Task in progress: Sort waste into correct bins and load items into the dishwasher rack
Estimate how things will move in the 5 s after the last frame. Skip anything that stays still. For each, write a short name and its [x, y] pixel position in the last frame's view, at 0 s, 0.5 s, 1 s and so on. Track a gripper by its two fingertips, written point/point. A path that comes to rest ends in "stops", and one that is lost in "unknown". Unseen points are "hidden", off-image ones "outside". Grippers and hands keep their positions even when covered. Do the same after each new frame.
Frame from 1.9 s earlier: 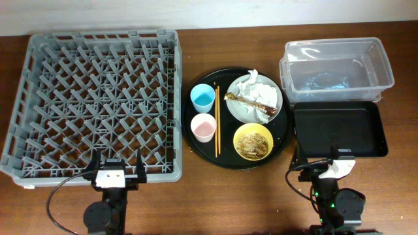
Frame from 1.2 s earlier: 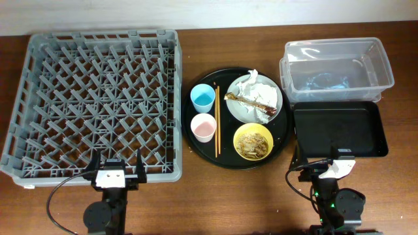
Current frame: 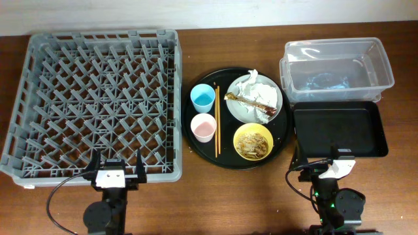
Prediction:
gold wrapper: [250, 104] [250, 104] [250, 104] [250, 104] [250, 104] [250, 104] [250, 104] [250, 104] [250, 109] [250, 86] [320, 56]
crumpled white napkin: [256, 97] [256, 97] [256, 97] [256, 97] [256, 97] [256, 97] [256, 97] [256, 97] [256, 98] [258, 78] [328, 59]
robot's left gripper: [101, 151]/[137, 150] [101, 151]/[137, 150] [98, 152]/[135, 150] [99, 149]/[136, 148] [93, 141]/[134, 143] [93, 97]/[134, 104] [101, 100]/[138, 105] stops
robot's right gripper: [298, 141]/[330, 141] [298, 141]/[330, 141] [298, 141]/[330, 141] [300, 137]/[334, 136] [303, 137]/[340, 131] [290, 99]/[326, 84] [264, 96]/[293, 84] [235, 97]/[260, 80] [243, 105]/[263, 91] [252, 93]/[252, 93] [341, 43]/[341, 43]

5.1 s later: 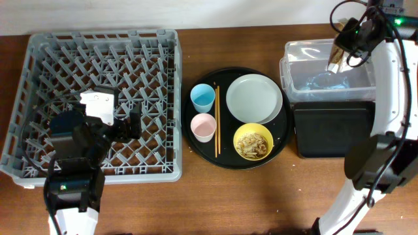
gold wrapper: [338, 50] [316, 67] stops
crumpled white napkin: [345, 55] [332, 78] stops
yellow bowl: [253, 142] [253, 142] [253, 142] [253, 142] [253, 142] [292, 127] [328, 116] [330, 113] [327, 113] [280, 123] [263, 136]
food scraps: [252, 146] [252, 146] [252, 146] [252, 146] [252, 146] [293, 131] [332, 125] [333, 131] [331, 130] stops
robot's left gripper: [101, 100]/[138, 105] [101, 100]/[138, 105] [105, 111]/[141, 116] [110, 126]/[144, 130] [110, 126]/[144, 130] stops
robot's right gripper: [348, 46]/[348, 46] [343, 51]/[351, 66] [292, 77]/[314, 82] [229, 130]/[244, 129] [233, 145]/[241, 145] [241, 135]/[241, 135] [314, 111]/[315, 111] [331, 103]/[331, 103] [337, 107]/[337, 107] [278, 119]/[278, 119] [246, 143]/[254, 142]

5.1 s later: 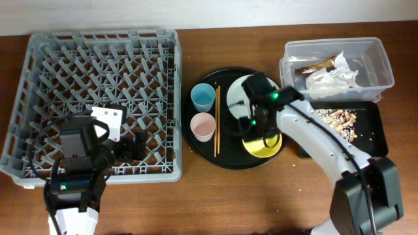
pink cup: [203, 127] [203, 127] [210, 119] [233, 89] [204, 97] [191, 102] [161, 80] [139, 87] [156, 131] [158, 136] [160, 140]
robot's left gripper: [111, 129]/[145, 133] [110, 129]/[145, 133] [116, 125]/[149, 131] [150, 111]/[164, 96] [190, 107]/[189, 93] [196, 107]/[195, 95] [162, 79]/[162, 78] [126, 94]/[143, 84] [145, 132]/[166, 130] [145, 141]/[166, 138] [143, 130]/[169, 127]
robot's right gripper: [244, 139]/[255, 137] [221, 109]/[240, 108] [213, 126]/[215, 126] [253, 83]/[253, 83] [215, 93]/[215, 92] [198, 98]/[198, 98] [228, 87]/[237, 91] [236, 92]/[255, 97] [236, 99]/[257, 104] [231, 100]/[253, 104] [224, 99]/[243, 101]

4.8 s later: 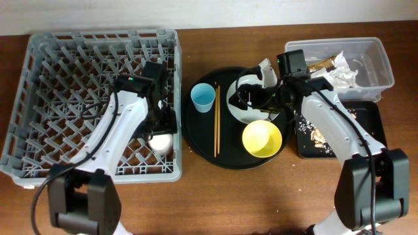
blue cup: [202, 98] [202, 98] [203, 99] [217, 84] [215, 77] [182, 87] [149, 97] [148, 101] [154, 104] [159, 106] [159, 106]
robot's left gripper: [144, 137]/[170, 133] [136, 85]/[164, 77] [135, 83]/[163, 76] [176, 79]/[201, 74] [208, 71]/[214, 75] [208, 70]/[211, 74] [133, 104]/[156, 101] [149, 102]/[169, 101] [141, 105]/[172, 104] [174, 84]/[202, 83] [201, 94]/[222, 96]
robot's right gripper: [230, 101]/[251, 104] [211, 94]/[228, 96] [216, 97]/[217, 97] [257, 67]/[258, 67] [230, 62]/[230, 61] [210, 61]/[212, 60] [230, 70]/[248, 76] [233, 76]/[253, 82] [233, 76]/[253, 83] [239, 98]/[265, 99] [257, 104]/[280, 108]

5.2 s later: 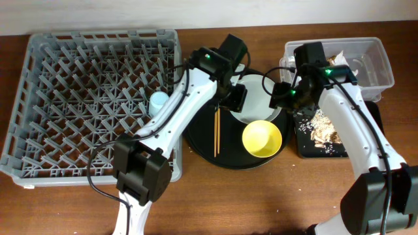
yellow bowl: [262, 139] [262, 139] [262, 139] [241, 120] [162, 48] [144, 40] [142, 47] [145, 47] [147, 49] [157, 63] [157, 69]
robot's left gripper: [221, 103]/[240, 107] [206, 99]/[225, 100] [231, 116]/[247, 120] [244, 139]/[244, 139] [139, 39]/[139, 39] [129, 46]/[129, 46] [130, 49]/[130, 49] [134, 50]/[134, 50] [136, 48]/[136, 48] [158, 58]/[172, 62] [219, 76]/[238, 81]
robot's right gripper: [271, 104]/[293, 111] [263, 113]/[286, 118] [317, 76]/[347, 93] [327, 78]/[357, 97] stops

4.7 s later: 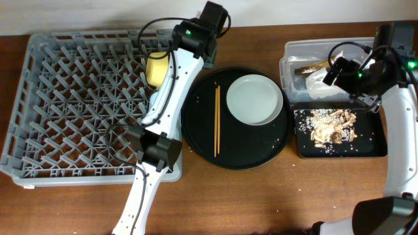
grey plate: [254, 99] [254, 99] [237, 75] [194, 54] [128, 45] [129, 54] stops
robot's left gripper: [185, 55]/[205, 60] [229, 86]/[244, 91] [236, 91]/[236, 91] [137, 17]/[137, 17] [94, 32]/[94, 32] [102, 41]/[109, 43] [179, 53]/[195, 59] [205, 102]/[217, 106] [208, 106]/[219, 111] [205, 106]/[219, 111] [210, 100]/[223, 106]

